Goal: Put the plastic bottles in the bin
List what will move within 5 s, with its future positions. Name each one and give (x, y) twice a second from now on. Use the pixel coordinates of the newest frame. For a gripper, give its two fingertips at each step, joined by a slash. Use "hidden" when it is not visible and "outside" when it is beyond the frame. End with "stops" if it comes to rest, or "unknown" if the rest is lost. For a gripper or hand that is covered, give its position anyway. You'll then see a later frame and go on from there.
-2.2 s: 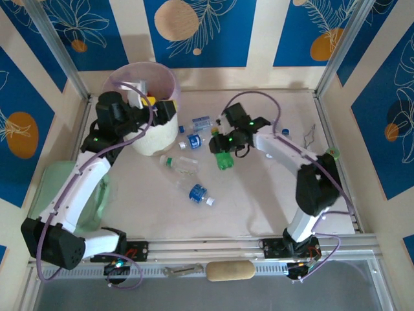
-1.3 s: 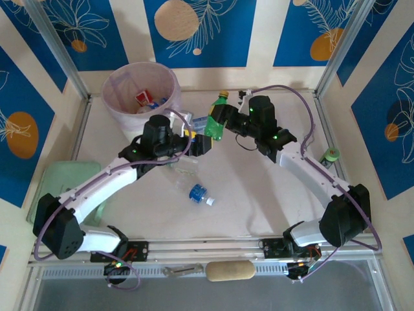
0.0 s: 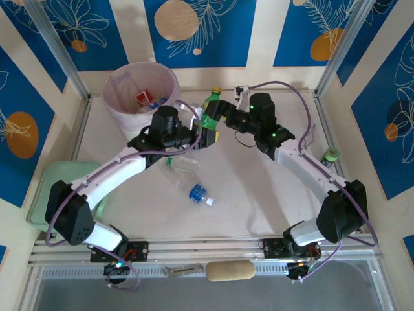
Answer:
green bottle with yellow cap: (210, 114) (174, 66) (142, 69) (147, 87) (146, 91) (147, 93) (154, 101) hidden hidden hidden (157, 107)
clear bottle with white cap: hidden (270, 140) (270, 140) (270, 140) (270, 140) (270, 140) (270, 140) (271, 139) (265, 129) (258, 118) (246, 107)
white bin with purple liner: (143, 109) (143, 109) (143, 109) (143, 109) (143, 109) (145, 109) (146, 113) (142, 116) stops
robot's left gripper: (207, 128)/(216, 133) (172, 84)/(185, 89) (138, 85)/(152, 86) (137, 93)/(154, 94) (136, 91)/(159, 91) (175, 100)/(195, 106) (185, 108)/(205, 115) (174, 105)/(197, 113) (169, 104)/(192, 112) (168, 99)/(191, 109) (188, 106)/(207, 116)
robot's right gripper: (207, 106)/(220, 112) (235, 98)/(247, 106) (241, 111)/(253, 121) (242, 112)/(254, 122) (250, 110)/(264, 121) (261, 122)/(279, 129) (263, 124)/(281, 128) (260, 127)/(277, 130) (259, 131)/(273, 133) (259, 123)/(269, 125) (239, 97)/(247, 99)

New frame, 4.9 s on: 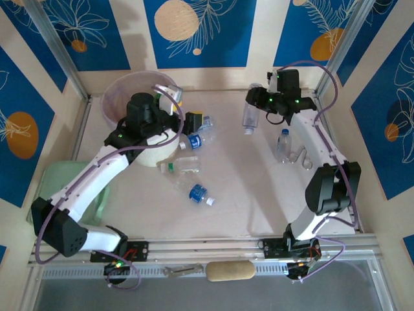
clear bottle with white cap: (252, 109) (221, 102) (216, 104) (215, 103) (200, 93) (156, 72) (150, 83) (147, 93) (146, 98) hidden hidden
robot's left gripper: (182, 103)/(202, 114) (203, 113)/(220, 124) (208, 114)/(223, 123) (212, 115)/(221, 120) (200, 104)/(209, 109) (148, 81)/(160, 83) (142, 93)/(154, 95) (143, 103)/(161, 105) (133, 94)/(158, 97) (134, 87)/(158, 88) (176, 100)/(197, 105)
robot's right gripper: (249, 98)/(257, 101) (218, 90)/(225, 91) (214, 92)/(220, 94) (213, 92)/(221, 95) (228, 90)/(240, 95) (242, 100)/(255, 107) (243, 106)/(256, 114) (241, 107)/(254, 115) (245, 106)/(258, 115) (263, 105)/(278, 115) (278, 130)/(297, 136)

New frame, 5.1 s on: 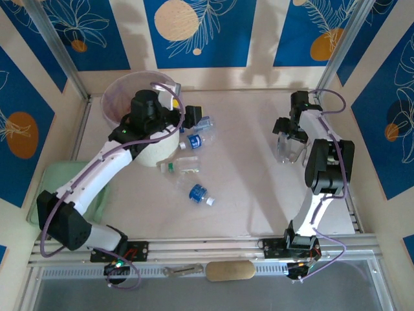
clear bottle with blue cap: (283, 146) (283, 146) (273, 127) (242, 101) (215, 94) (207, 94) (201, 92) (196, 90) (178, 91) (159, 91) (152, 95)
robot's left gripper: (179, 103)/(200, 108) (179, 103)/(200, 108) (175, 101)/(197, 109) (186, 100)/(206, 109) (203, 109)/(220, 118) (207, 109)/(218, 115) (207, 108)/(217, 114) (194, 102)/(205, 108) (142, 81)/(156, 84) (139, 100)/(152, 102) (135, 103)/(158, 104)
robot's right gripper: (279, 134)/(298, 140) (276, 145)/(292, 148) (270, 131)/(281, 133) (235, 94)/(242, 97) (210, 91)/(216, 93) (203, 94)/(209, 95) (201, 93)/(212, 96) (225, 92)/(236, 97) (232, 100)/(243, 107) (226, 110)/(238, 117) (222, 109)/(234, 117)

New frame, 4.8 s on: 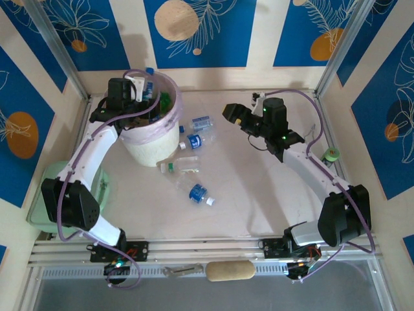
clear bottle with blue cap: (148, 91) (158, 101) (164, 106) stops
white-capped bottle with wide blue label: (194, 191) (194, 191) (194, 191) (193, 190) (192, 190) (196, 181) (202, 149) (202, 128) (199, 129) (192, 126) (168, 102)
robot's left gripper: (138, 103)/(156, 105) (128, 96)/(153, 98) (133, 112)/(155, 111) (134, 118)/(155, 117) (132, 118)/(153, 117) (131, 116)/(152, 116) (150, 115)/(168, 115) (180, 116)/(196, 118) (188, 113)/(203, 115) (193, 113)/(202, 114) (180, 100)/(191, 102)
robot's right gripper: (224, 110)/(236, 118) (211, 114)/(225, 119) (189, 160)/(204, 154) (187, 200)/(200, 185) (189, 200)/(199, 183) (190, 196)/(196, 185) (197, 147)/(207, 140) (193, 132)/(203, 125) (187, 136)/(197, 128) (184, 136)/(197, 126) (186, 136)/(203, 123)

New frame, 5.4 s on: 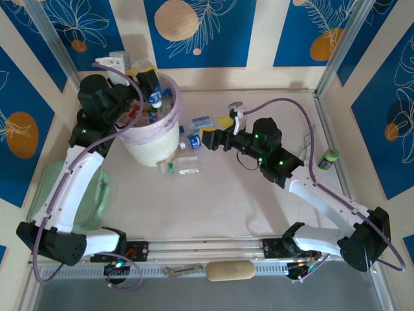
white-capped bottle with wide blue label: (148, 83) (136, 85) (136, 100) (134, 108) (134, 109) (134, 109) (134, 109) (134, 109) (134, 109) (134, 109) hidden
clear bottle with green neck band: (182, 166) (182, 166) (182, 166) (182, 166) (182, 166) (182, 166) (182, 168) (181, 170) (184, 171) (195, 142) (196, 121)
robot's left gripper: (138, 67)/(153, 68) (129, 65)/(145, 66) (125, 75)/(151, 81) (122, 74)/(150, 78) (140, 105)/(162, 105) (142, 107)/(162, 106) (141, 110)/(162, 108) (141, 110)/(161, 109) (140, 110)/(160, 108) (151, 106)/(167, 102) (177, 105)/(190, 103)
robot's right gripper: (202, 129)/(219, 120) (201, 130)/(218, 122) (200, 132)/(217, 123) (194, 133)/(211, 124) (189, 163)/(200, 151) (179, 165)/(187, 151) (178, 174)/(186, 159) (181, 183)/(189, 166) (186, 180)/(191, 170) (202, 146)/(211, 139) (192, 132)/(202, 124)

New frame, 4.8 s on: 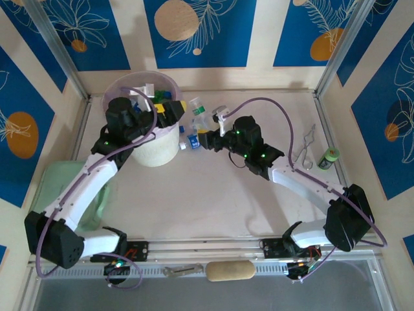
clear bottle with green neck band: (202, 121) (190, 121) (186, 118) (172, 107) (142, 84) (145, 91) (149, 99) (150, 102) stops
robot's left gripper: (170, 106)/(185, 104) (181, 104)/(192, 103) (185, 103)/(190, 103) (175, 88)/(181, 88) (127, 65)/(138, 64) (132, 74)/(140, 72) (135, 85)/(150, 76) (120, 83)/(140, 75) (131, 107)/(147, 99) (134, 108)/(149, 101) (131, 98)/(147, 93)
robot's right gripper: (199, 132)/(210, 125) (186, 133)/(196, 123) (181, 131)/(191, 121) (176, 128)/(193, 112) (191, 124)/(208, 110) (192, 128)/(209, 115) (195, 130)/(213, 117) (206, 124)/(224, 113) (201, 124)/(215, 119) (191, 129)/(205, 124) (191, 139)/(204, 133)

